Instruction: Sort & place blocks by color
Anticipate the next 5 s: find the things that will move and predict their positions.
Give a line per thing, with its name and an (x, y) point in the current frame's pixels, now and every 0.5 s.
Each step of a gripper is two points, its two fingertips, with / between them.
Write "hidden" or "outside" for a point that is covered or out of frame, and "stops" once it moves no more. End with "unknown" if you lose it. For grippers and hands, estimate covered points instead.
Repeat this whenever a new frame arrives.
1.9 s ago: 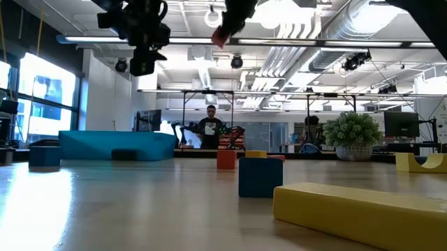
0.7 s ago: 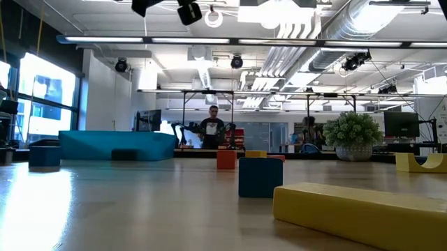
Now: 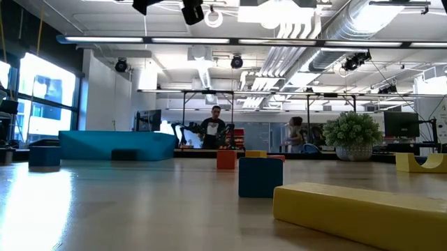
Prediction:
red block: hidden hidden hidden hidden hidden (166, 8) (118, 22) (59, 41) hidden hidden hidden
robot's left gripper: outside outside outside outside outside (185, 12)/(185, 2) (126, 28)/(124, 19) (68, 52)/(65, 43) outside outside outside
robot's right gripper: outside outside outside outside outside outside/(258, 2) (276, 24)/(278, 31) (331, 71)/(322, 71) (379, 78)/(369, 80) (405, 94)/(391, 98) (412, 106)/(393, 111)

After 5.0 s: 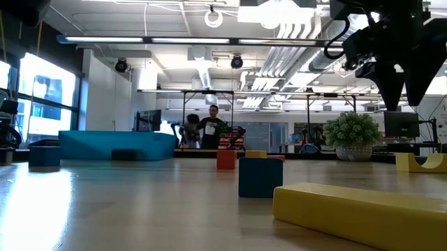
yellow arch block: (423, 163) (423, 163) (423, 163) (423, 163) (424, 163) (412, 156) (343, 123) (261, 72) (218, 38) (190, 6) hidden
robot's left gripper: outside outside outside outside outside outside (0, 49)/outside (102, 50)/(100, 30) (158, 21)/outside (167, 4)/outside outside
robot's right gripper: (412, 106)/(393, 111) (419, 131)/(397, 134) (412, 147)/(395, 149) (413, 162)/(396, 162) (413, 167)/(404, 167) (419, 164)/(411, 165) (329, 126)/(325, 129) (248, 60)/(248, 66) (207, 26)/(209, 34) outside outside

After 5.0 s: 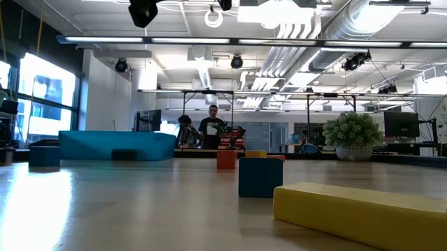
yellow arch block: hidden hidden hidden (162, 19) (153, 55) (146, 80) (139, 101) (133, 121) hidden hidden hidden
robot's left gripper: outside outside outside (168, 19)/(167, 11) (153, 63)/(154, 60) (142, 103)/(145, 101) (133, 121)/(138, 119) (126, 129)/(132, 128) (123, 130)/(132, 128) (128, 129)/(138, 125) (129, 128)/(138, 124)
robot's right gripper: outside outside outside outside (195, 21)/(203, 35) (222, 58)/(229, 64) (240, 92)/(243, 95) (245, 123)/(243, 123) (263, 139)/(255, 138) (276, 159)/(267, 158) (282, 165)/(274, 164)

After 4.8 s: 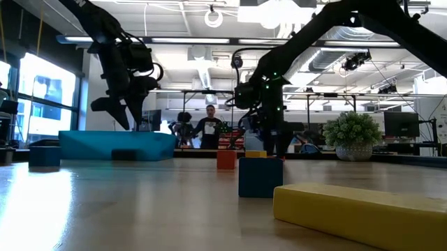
flat red rectangular block: (274, 159) (272, 154) (270, 150) (259, 136) (242, 115) (226, 97) (217, 70) (213, 50) (214, 52) (214, 56) (189, 64)
robot's left gripper: (129, 129)/(138, 124) (129, 128)/(138, 124) (142, 122)/(151, 115) (160, 116)/(169, 107) (182, 102)/(190, 89) (191, 89)/(199, 72) (199, 70)/(206, 50) (207, 66)/(214, 46) (212, 60)/(217, 46) (213, 55)/(213, 53) (189, 65)/(189, 64)
robot's right gripper: (281, 164)/(272, 163) (280, 165)/(276, 164) (274, 158)/(271, 158) (261, 137)/(257, 137) (242, 114)/(240, 113) (228, 103)/(226, 101) (209, 64)/(209, 64) (215, 55)/(215, 55) (214, 55)/(215, 56) (216, 59)/(217, 59) (215, 58)/(218, 60)

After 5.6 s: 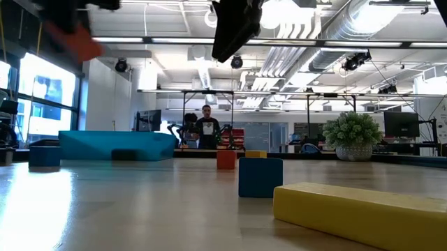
small yellow block: (256, 158) (256, 158) (256, 158) (256, 158) (256, 158) (253, 158) (249, 158) (249, 158) (245, 151) (228, 119) (214, 85)
robot's left gripper: (76, 41)/(75, 39) outside outside outside outside outside (32, 48)/(16, 28) (47, 53)/(35, 36) (67, 60)/(58, 45) (102, 70)/(101, 59) (150, 62)/(152, 52)
robot's right gripper: (214, 58)/(220, 62) (226, 72)/(233, 78) (251, 90)/(259, 94) (251, 111)/(258, 114) (247, 125)/(256, 128) (255, 155)/(264, 155) (248, 155)/(255, 154) (244, 154)/(249, 154) (246, 163)/(248, 163) (235, 138)/(237, 139) (207, 82)/(209, 85)

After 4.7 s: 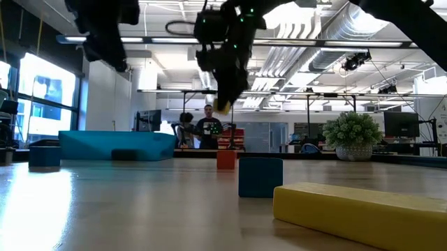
small yellow block: (221, 107) (210, 70) (201, 53) (194, 41) (188, 29) (185, 25) (183, 22) (184, 20) (163, 52) (142, 84) (128, 103)
robot's left gripper: (123, 70)/(123, 60) (162, 58)/(165, 48) (173, 46)/(177, 35) (174, 35)/(177, 22) (175, 40)/(178, 25) (184, 36)/(185, 21) (185, 29)/(185, 14) (185, 25)/(185, 17) (184, 38)/(184, 31) (148, 96)/(152, 92) (123, 107)/(128, 106)
robot's right gripper: (221, 114)/(224, 116) (206, 69)/(208, 73) (200, 57)/(200, 61) (191, 44)/(190, 48) (185, 30)/(184, 33) (182, 26)/(181, 29) (179, 23)/(179, 25) (179, 22)/(179, 24) (186, 42)/(187, 45) (192, 53)/(193, 56) (193, 57)/(197, 63)

